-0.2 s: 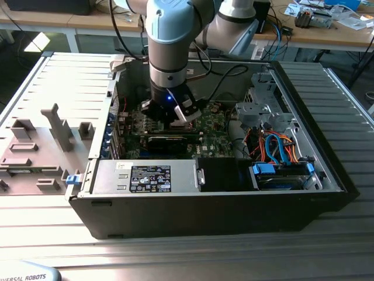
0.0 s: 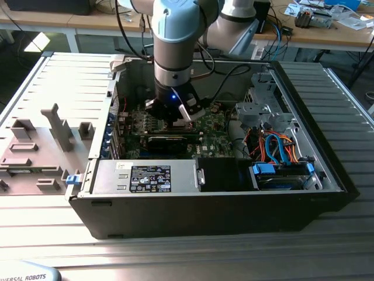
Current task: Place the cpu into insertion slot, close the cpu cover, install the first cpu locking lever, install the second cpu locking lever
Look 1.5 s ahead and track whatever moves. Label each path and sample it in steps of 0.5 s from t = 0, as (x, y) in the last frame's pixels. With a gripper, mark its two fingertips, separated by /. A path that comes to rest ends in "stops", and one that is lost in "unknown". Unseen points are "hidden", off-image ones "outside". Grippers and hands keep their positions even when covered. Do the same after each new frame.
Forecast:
gripper: (169, 127)/(169, 127) (175, 125)/(175, 125) (177, 122)/(177, 122) (177, 119)/(177, 119)

